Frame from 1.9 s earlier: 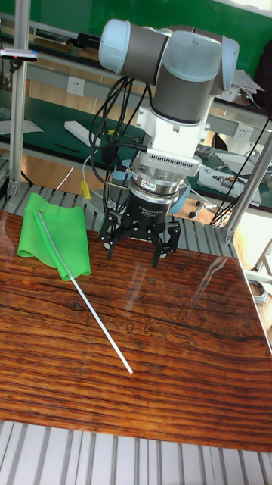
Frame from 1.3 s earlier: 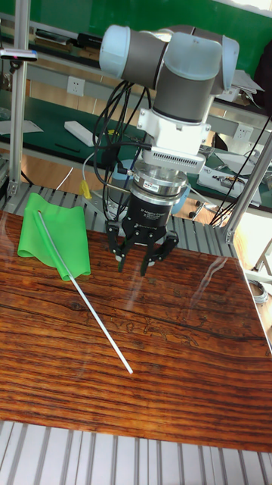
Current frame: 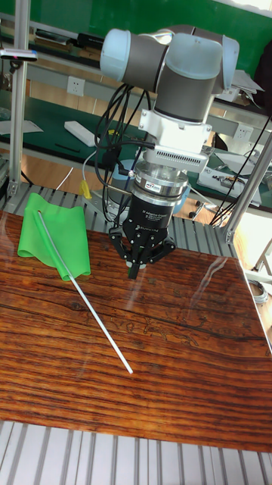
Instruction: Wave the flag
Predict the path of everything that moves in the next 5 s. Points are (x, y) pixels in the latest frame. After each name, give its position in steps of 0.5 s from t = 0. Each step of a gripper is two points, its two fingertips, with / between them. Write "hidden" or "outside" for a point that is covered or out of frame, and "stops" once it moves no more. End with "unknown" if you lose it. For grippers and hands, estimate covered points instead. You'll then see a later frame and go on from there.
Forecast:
black two-finger gripper: (130, 278)/(134, 279) (130, 278)/(134, 279) (130, 278)/(134, 279) (130, 278)/(134, 279) (130, 277)/(133, 278) (124, 277)/(128, 278) (121, 280)/(125, 281) (124, 292)/(127, 293) (126, 296)/(130, 296) (129, 298)/(133, 298) (130, 300)/(134, 300)

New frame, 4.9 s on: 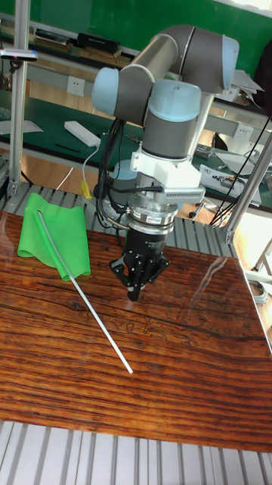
black two-finger gripper: (131, 300)/(135, 300) (126, 302)/(131, 302) (121, 305)/(126, 304) (118, 311)/(125, 310) (120, 325)/(128, 323) (119, 332)/(128, 331) (114, 339)/(125, 336) (110, 346)/(121, 341) (109, 348)/(120, 343) stops

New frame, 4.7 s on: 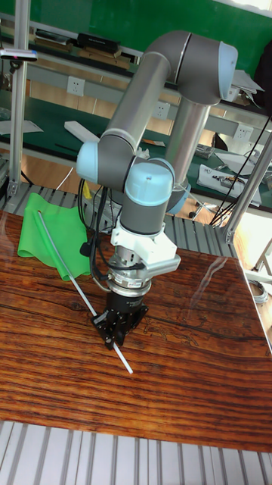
green flag with white pole: (60, 249) (60, 248) (60, 248) (59, 247) (55, 241) (58, 225) (60, 210) (49, 206) (34, 202) (22, 198) (27, 204)
black two-finger gripper: (109, 349)/(120, 345) (110, 347)/(119, 344) (112, 345)/(118, 342) (112, 342)/(116, 340) (109, 331)/(114, 329) (113, 303)/(117, 301) (116, 275)/(121, 273) (111, 273)/(115, 271) (104, 271)/(108, 269) (99, 269)/(103, 267) (91, 267)/(95, 265)

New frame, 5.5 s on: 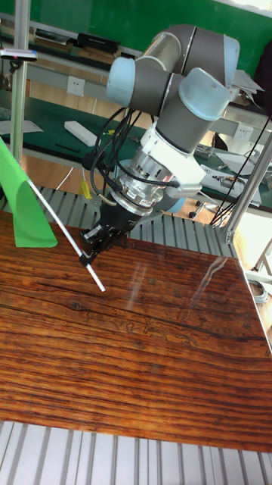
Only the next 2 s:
green flag with white pole: (31, 209) (36, 216) (41, 223) (45, 233) (47, 245)
black two-finger gripper: (82, 264)/(86, 263) (97, 276)/(101, 274) (111, 287)/(115, 285) (120, 298)/(126, 296) (122, 310)/(131, 307)

